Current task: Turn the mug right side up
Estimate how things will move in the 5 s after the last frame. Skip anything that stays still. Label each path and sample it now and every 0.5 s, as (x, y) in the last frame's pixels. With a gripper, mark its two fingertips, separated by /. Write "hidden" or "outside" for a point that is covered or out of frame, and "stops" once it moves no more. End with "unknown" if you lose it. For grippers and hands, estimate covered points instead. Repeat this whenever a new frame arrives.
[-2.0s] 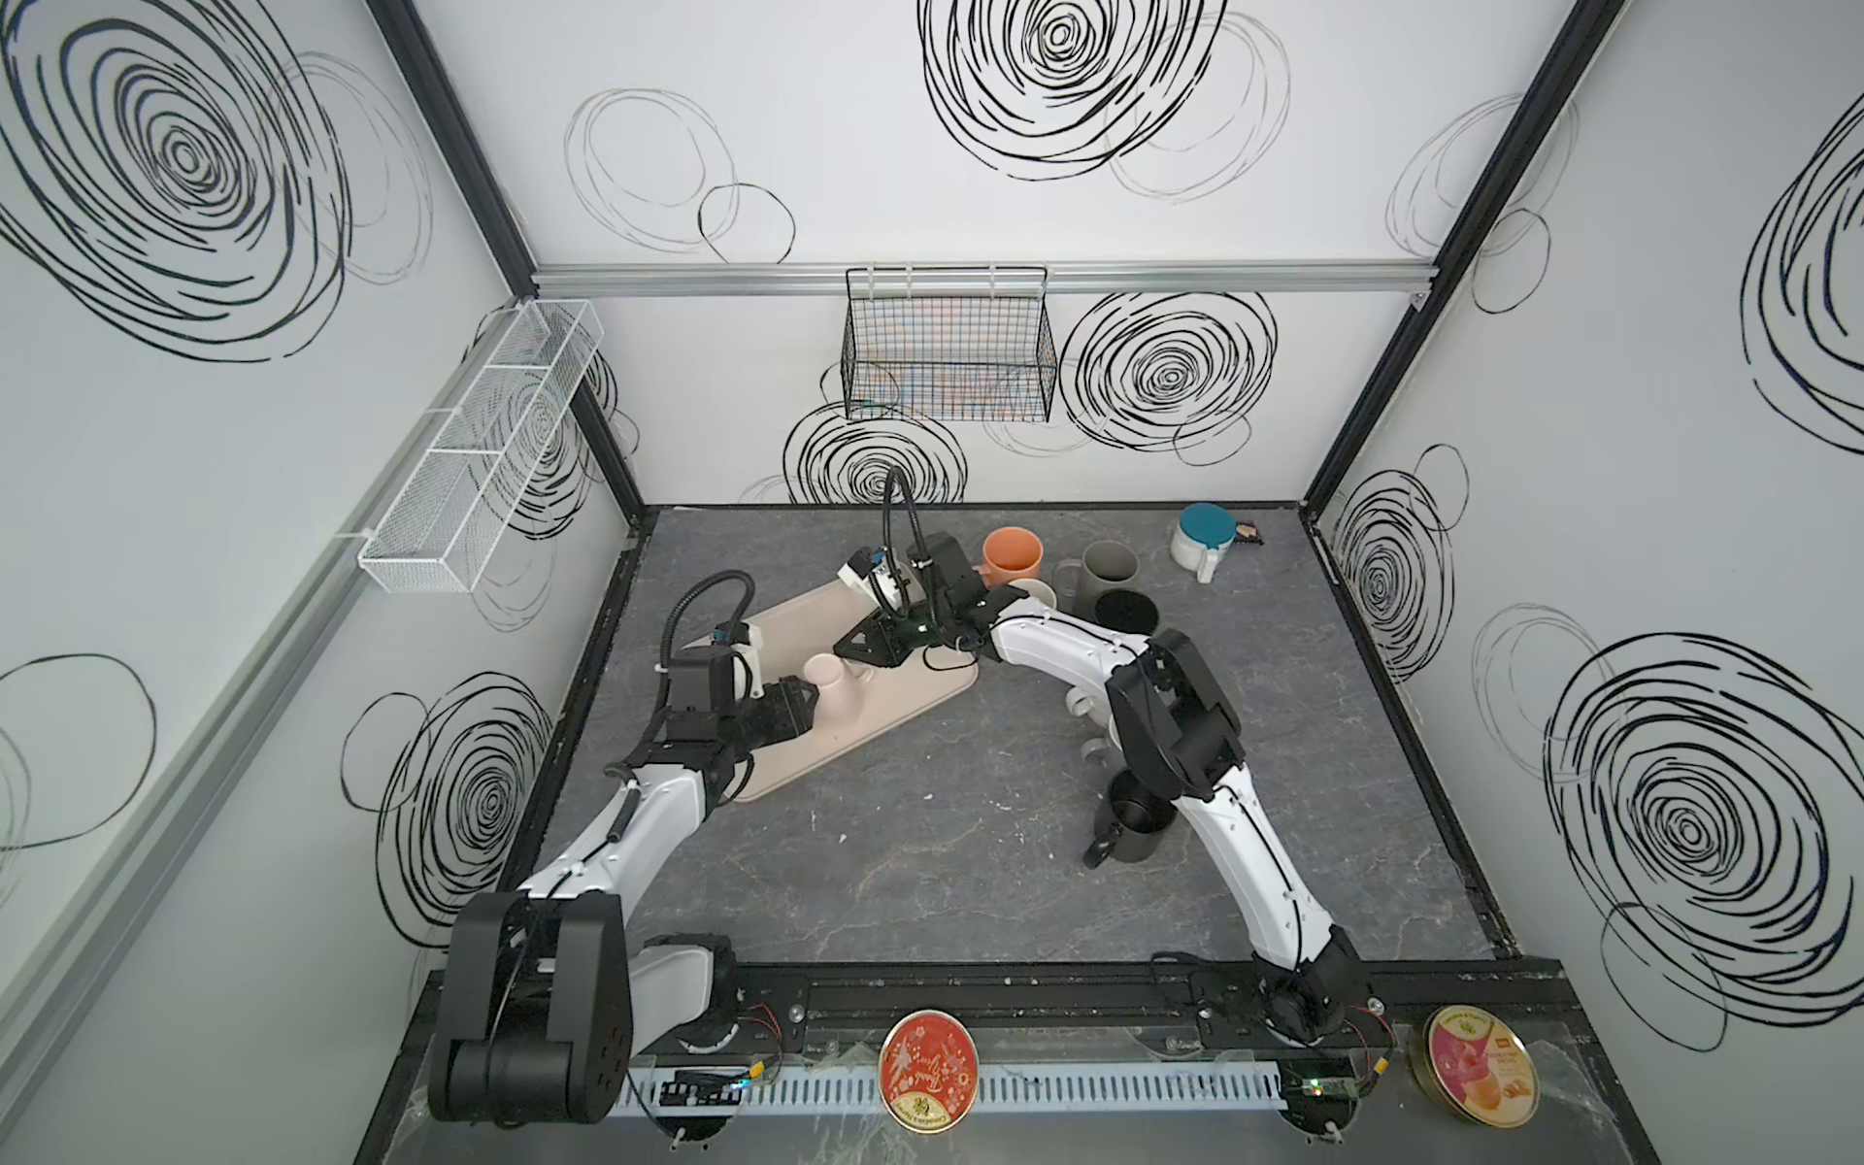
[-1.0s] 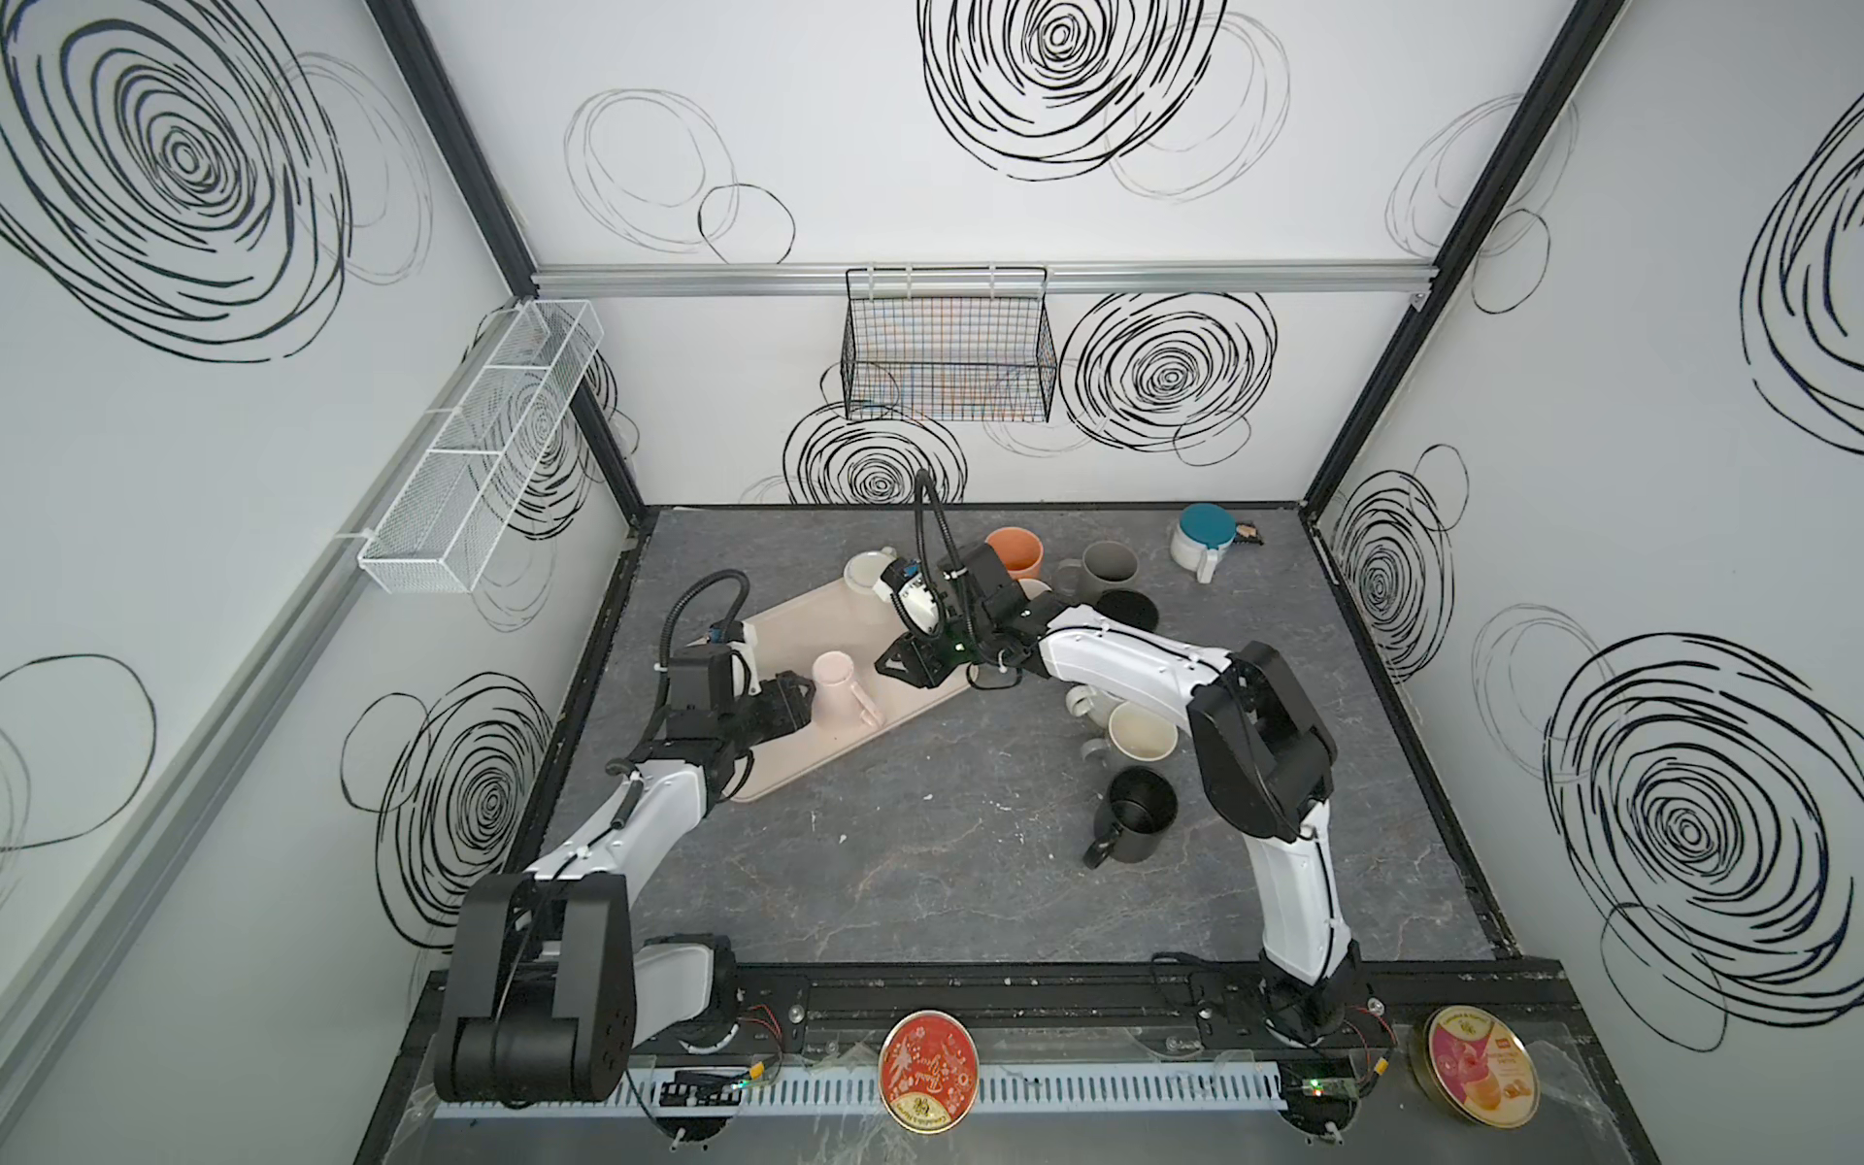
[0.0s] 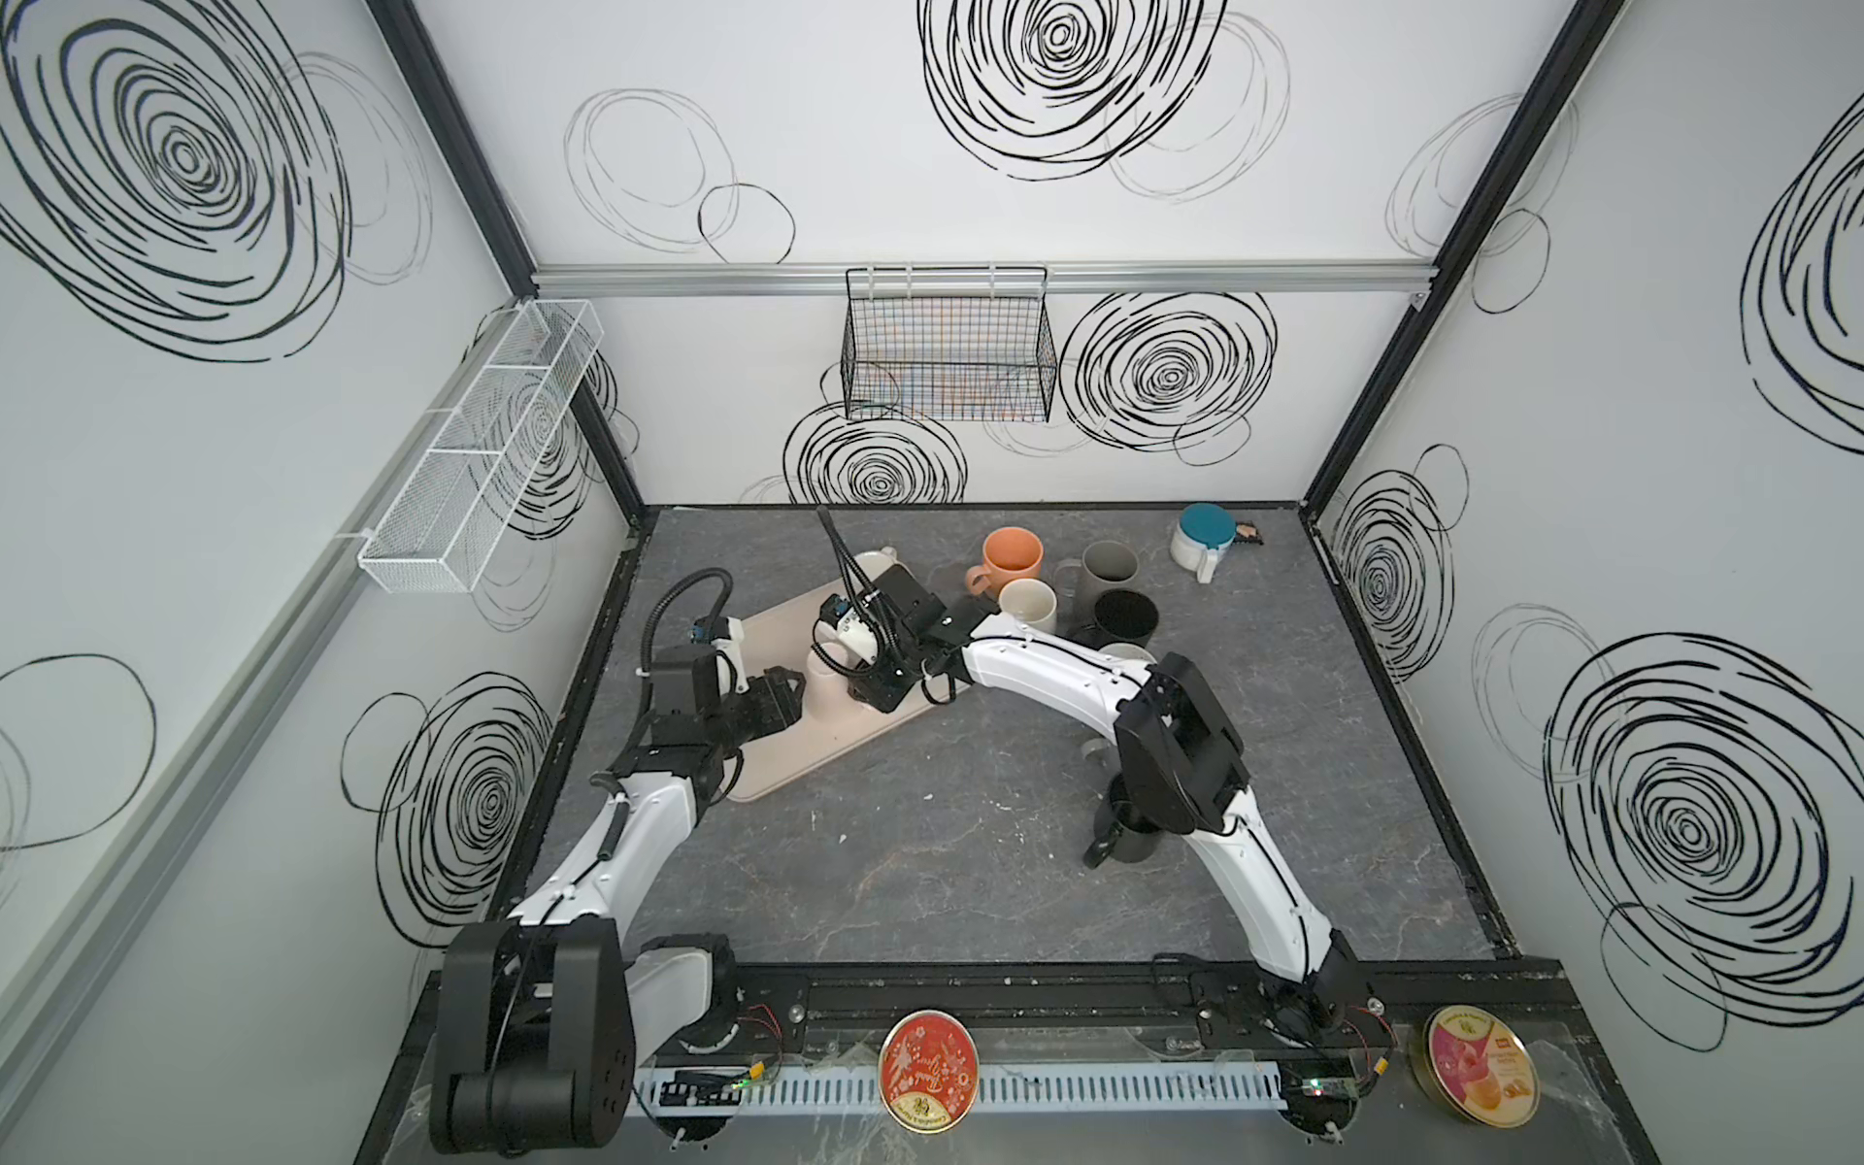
pale pink mug: (833, 676) (830, 667) (830, 664) (840, 618) (880, 521) (865, 510) (863, 514) (863, 517) (875, 527) (915, 534) (976, 584)
robot's left gripper: (767, 692)/(801, 680) (766, 692)/(801, 680) (763, 691)/(798, 678) (749, 666)/(789, 657) (784, 627)/(822, 639) (827, 597)/(860, 613) (836, 548)/(859, 565) (849, 549)/(874, 566) (879, 559)/(882, 563) (901, 568)/(906, 572) (955, 626)/(962, 630)
robot's right gripper: (852, 694)/(867, 675) (847, 689)/(857, 674) (849, 683)/(854, 676) (873, 657)/(879, 651) (898, 555)/(903, 552) (892, 544)/(894, 540) (889, 552)/(889, 547) (884, 561)/(884, 556) (885, 559)/(884, 553) (941, 558)/(954, 539) (1059, 556)/(1084, 546)

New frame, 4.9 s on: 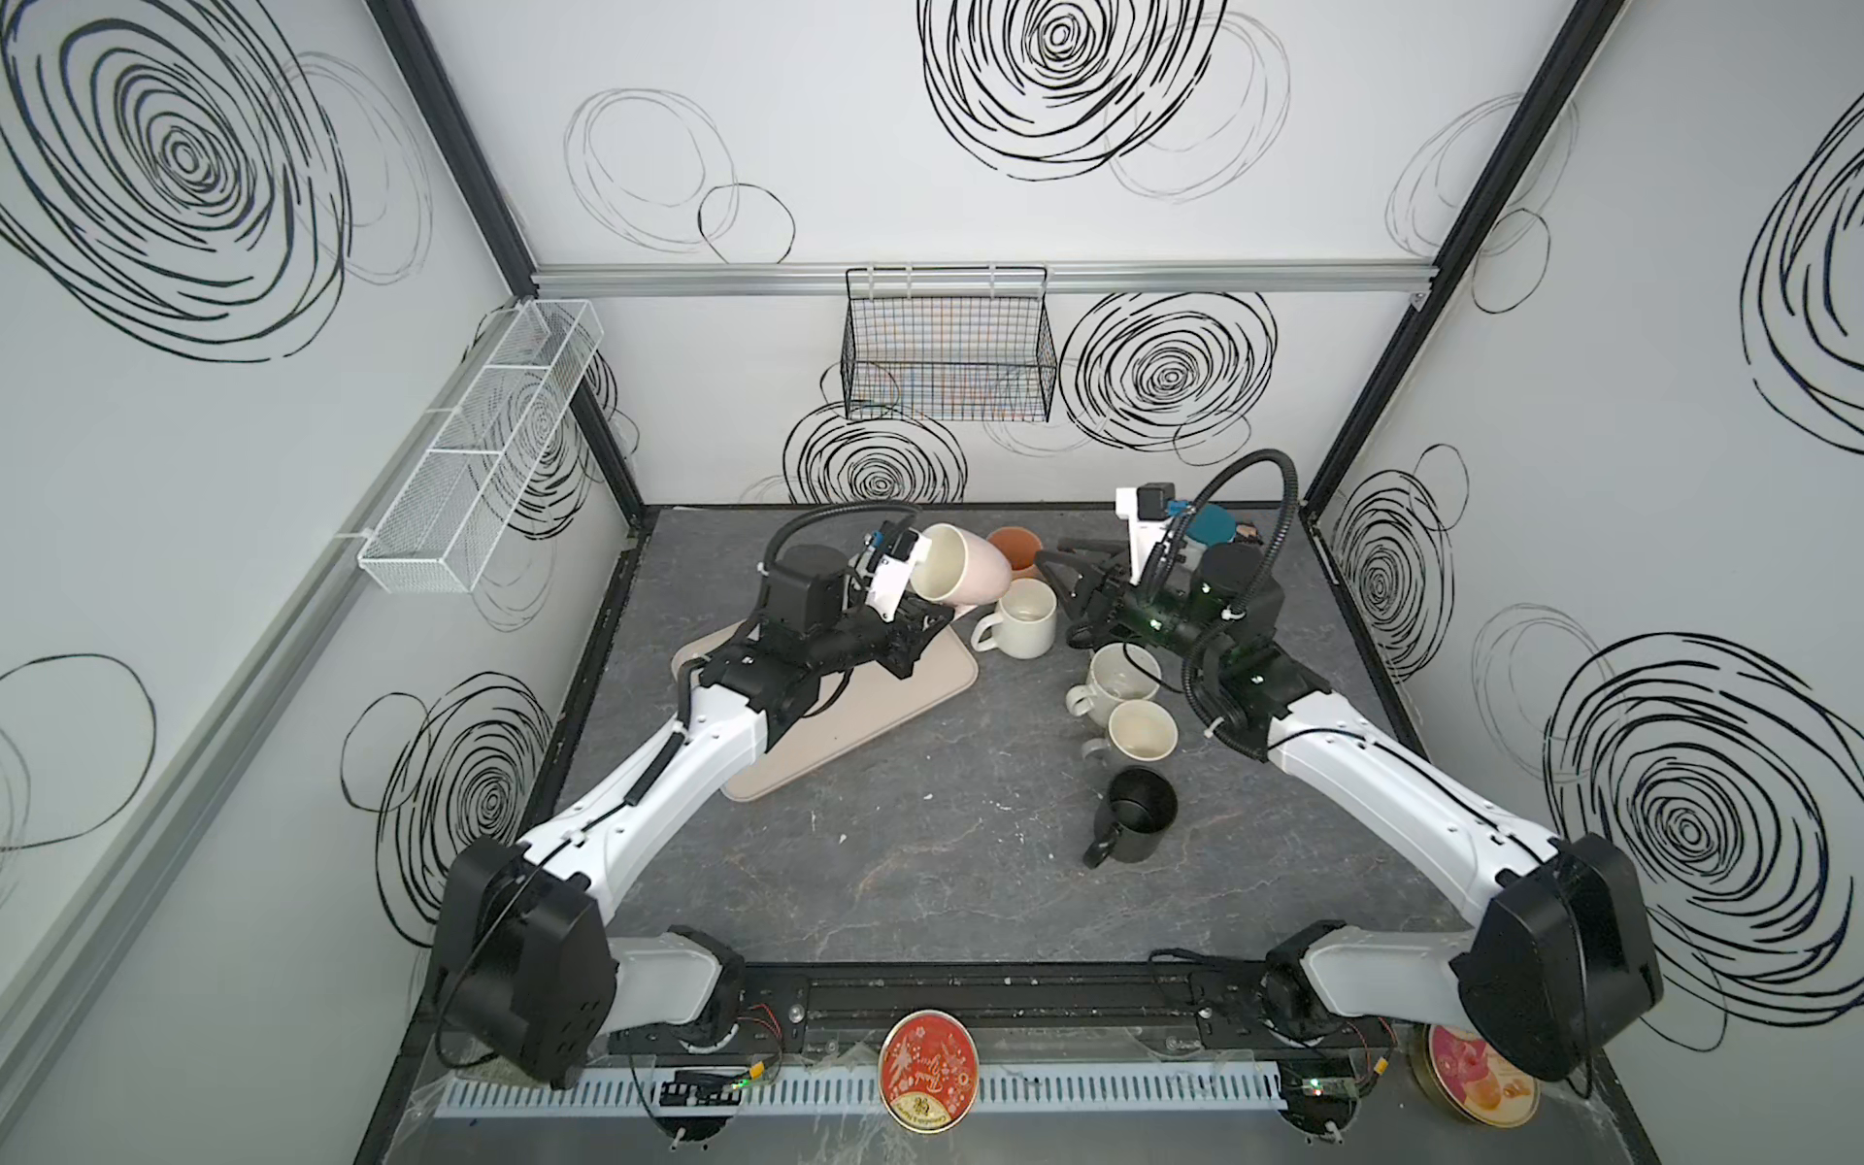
pale pink mug: (961, 571) (1016, 620) (1022, 647) stops
white mug with red interior: hidden (871, 582) (871, 582) (871, 582) (871, 582) (871, 582) (871, 582) (876, 585) (894, 616) (903, 632) (895, 649)
robot's left gripper: (944, 606)/(951, 611) (985, 649)/(992, 655) (992, 669)/(998, 675) (995, 675)/(1003, 684) (990, 657)/(1011, 682) (905, 562)/(940, 581) (839, 543)/(876, 545) (853, 559)/(887, 559) (867, 621)/(902, 619) (855, 564)/(886, 559) (886, 590)/(912, 585)
robot's right gripper: (1032, 556)/(1054, 544) (1096, 559)/(1123, 554) (1104, 561)/(1132, 556) (1104, 562)/(1131, 558) (1101, 566)/(1128, 562) (1037, 570)/(1062, 564) (948, 591)/(973, 584) (941, 589)/(966, 582) (924, 597)/(947, 591) (912, 617)/(936, 612) (915, 632)/(936, 628)

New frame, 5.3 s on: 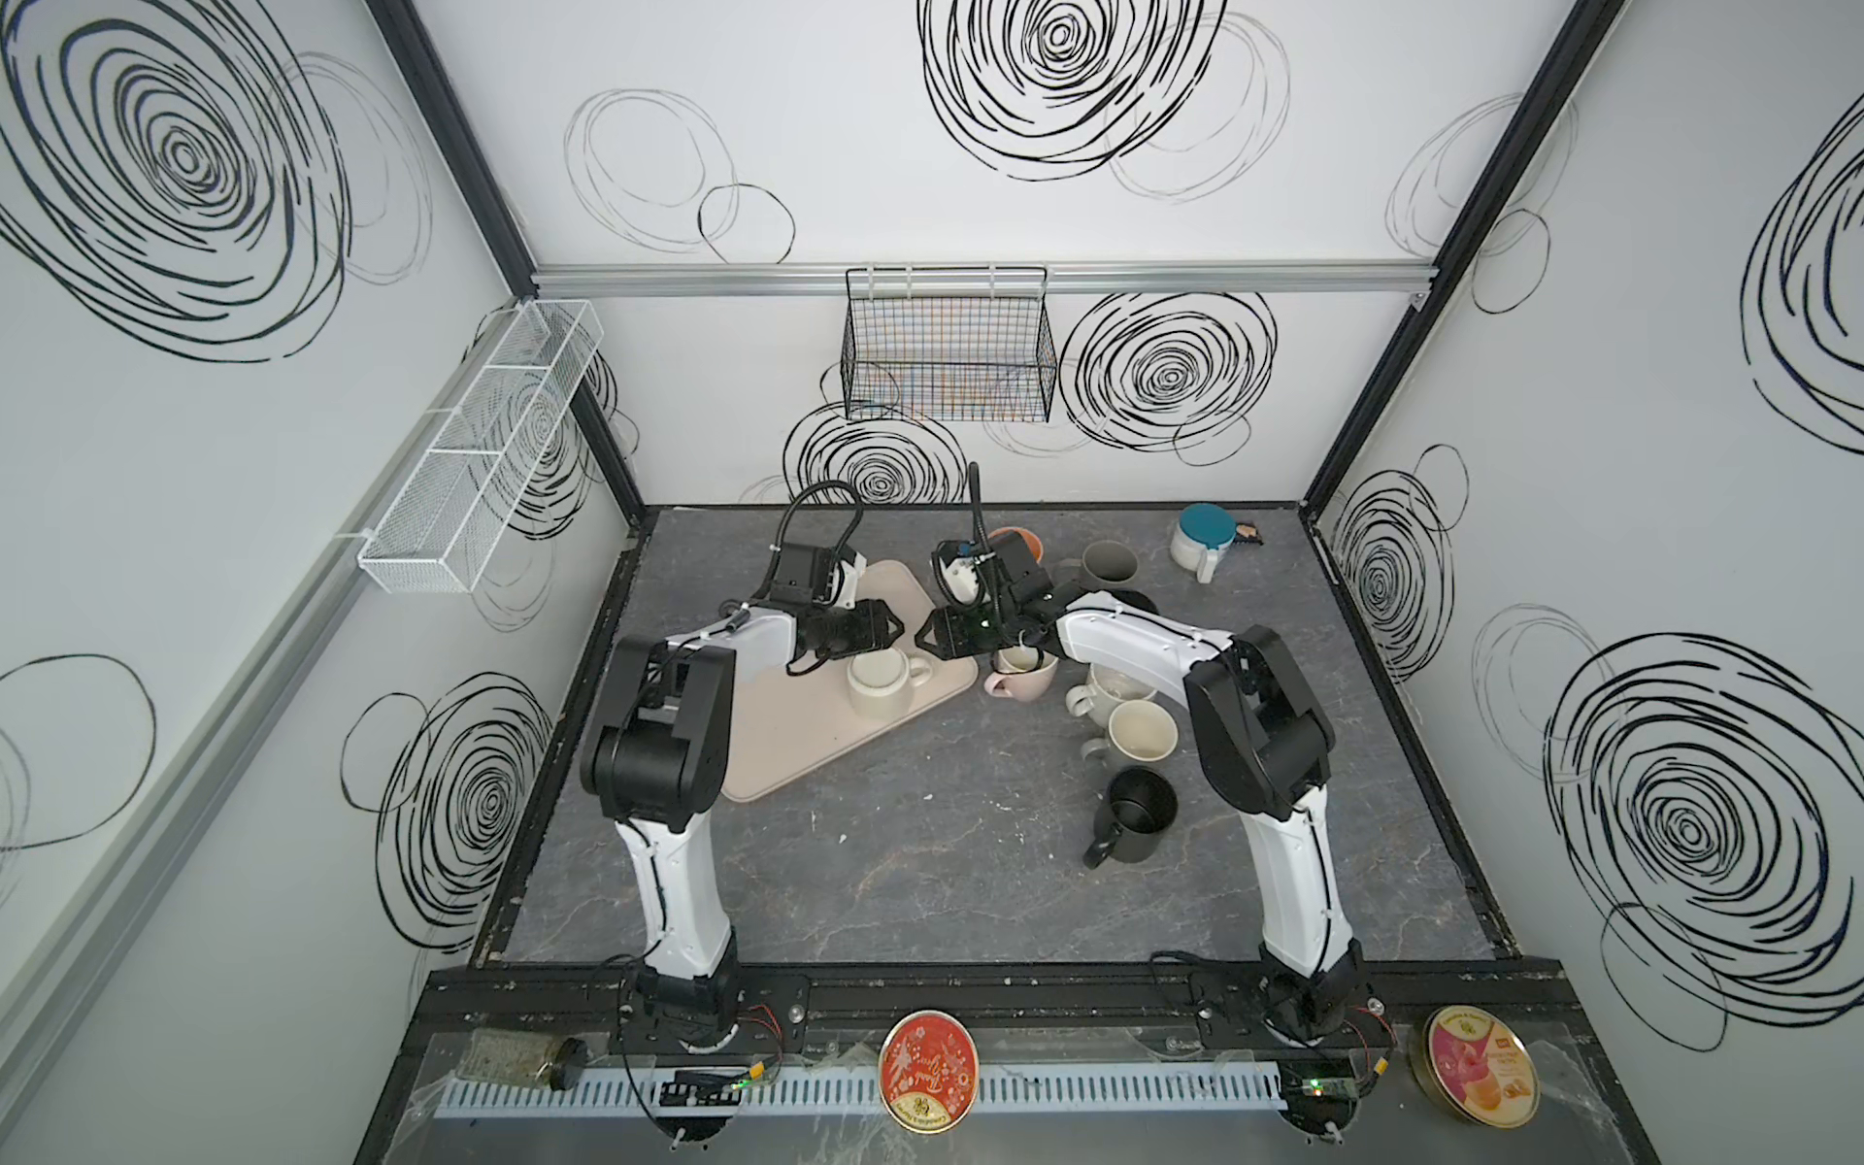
white mug with red interior: (880, 684) (839, 714) (837, 711) (836, 711) (836, 703) (834, 694) (851, 660) (904, 556) (882, 553) (859, 564) (856, 559)
robot's left gripper: (875, 635)/(902, 629) (816, 656)/(848, 647) (781, 686)/(817, 676) (777, 702)/(812, 691) (778, 706)/(813, 695) (775, 706)/(810, 694) (772, 699)/(807, 688) (796, 645)/(831, 642) (846, 618)/(878, 619) (858, 604)/(883, 604) (877, 588)/(879, 590)
robot's right gripper: (915, 641)/(934, 637) (896, 641)/(913, 635) (871, 694)/(884, 679) (863, 723)/(872, 701) (850, 714)/(857, 696) (856, 724)/(860, 712) (874, 705)/(878, 697) (925, 590)/(931, 586) (896, 591)/(899, 586) (883, 607)/(884, 600) (879, 593)/(879, 588)

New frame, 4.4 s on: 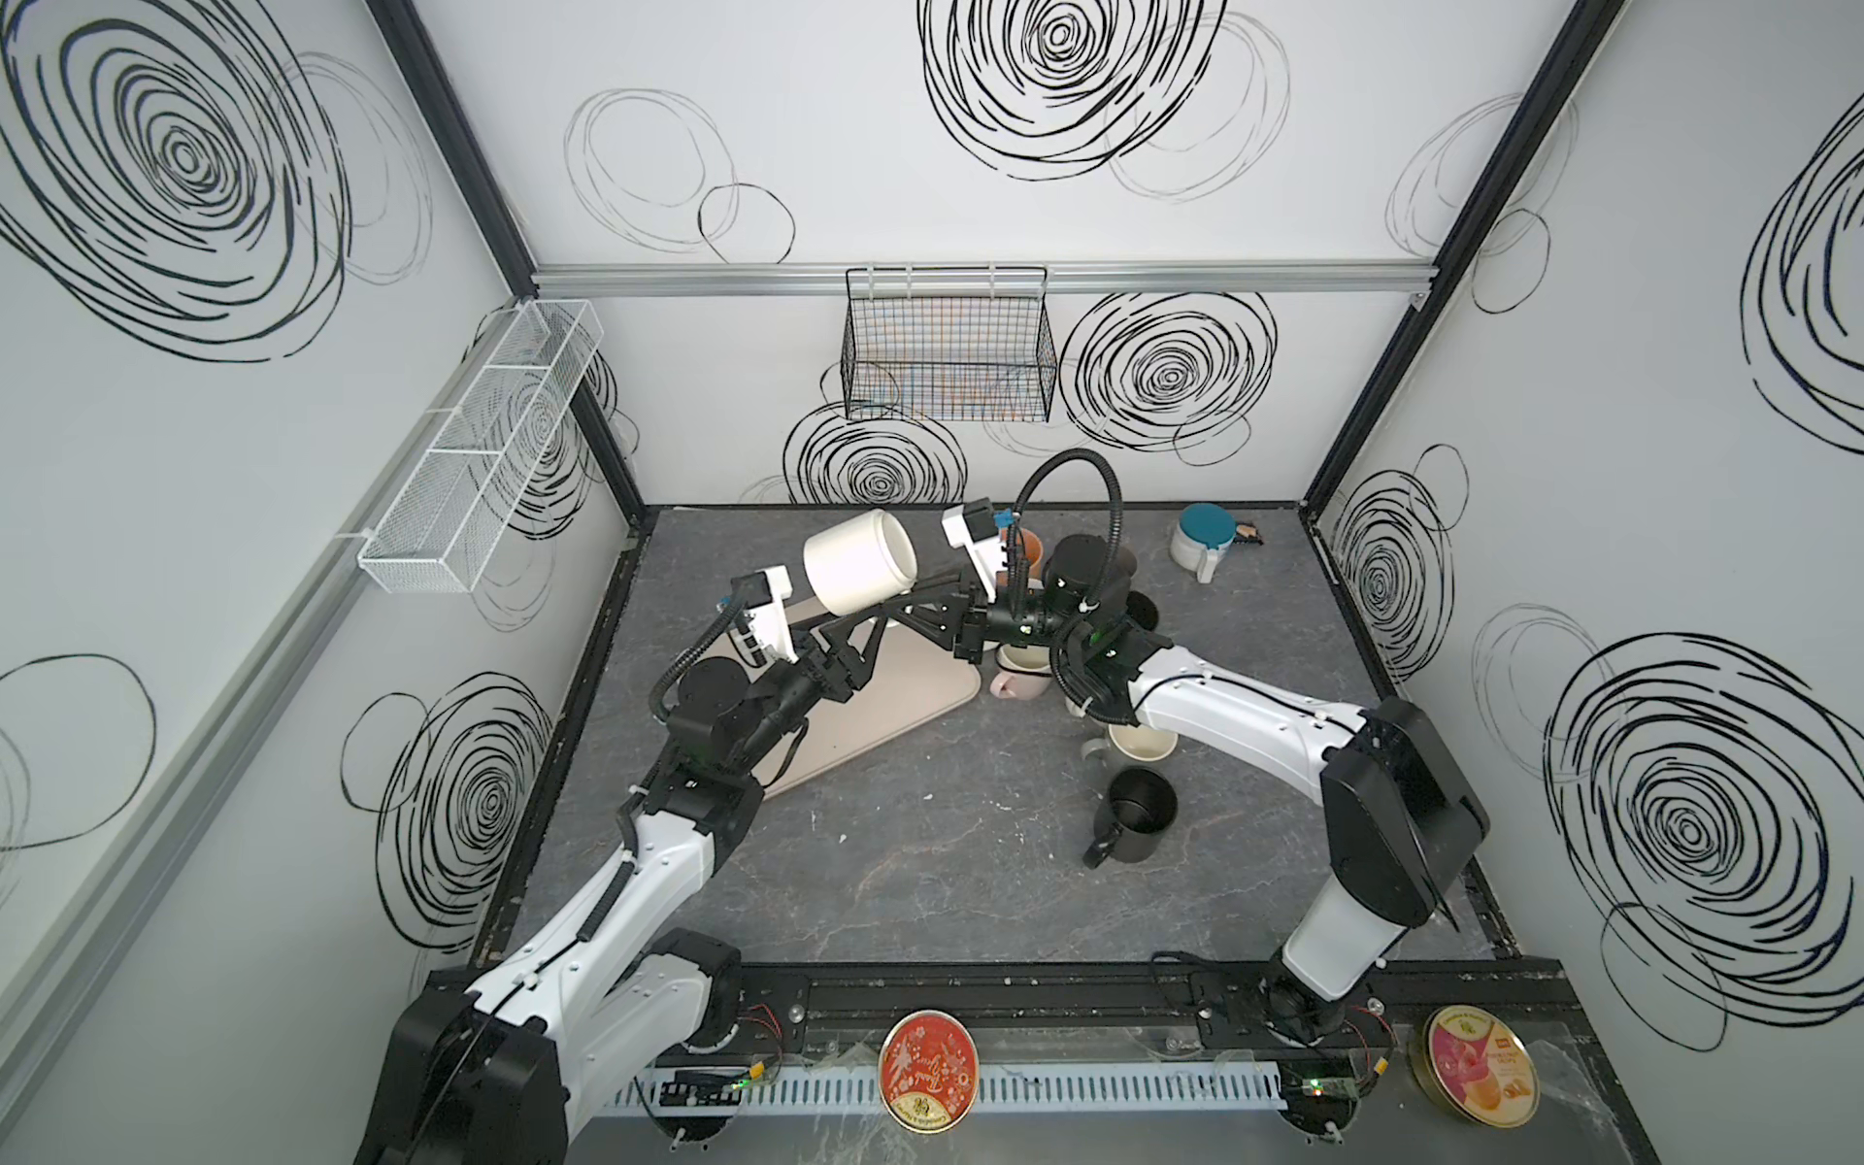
white mug with red interior: (859, 565) (857, 560) (854, 555) (896, 566) (975, 632) (1024, 713) (1028, 733) stops
robot's left gripper: (855, 608)/(882, 607) (877, 590)/(880, 593) (868, 587)/(869, 590) (896, 597)/(903, 601) (965, 690)/(973, 696) (989, 729)/(996, 736) (990, 744)/(996, 753) (988, 725)/(1003, 745) (977, 680)/(1002, 714) (810, 600)/(882, 629) (683, 671)/(762, 661)
robot's right gripper: (884, 607)/(886, 600) (878, 598)/(878, 592) (890, 589)/(890, 574) (939, 589)/(950, 570) (1055, 566)/(1083, 557) (1121, 574)/(1157, 571) (1156, 580)/(1198, 581) (1181, 603)/(1231, 608) (1216, 604)/(1285, 614) (1240, 618)/(1322, 632) (1231, 655)/(1309, 669)

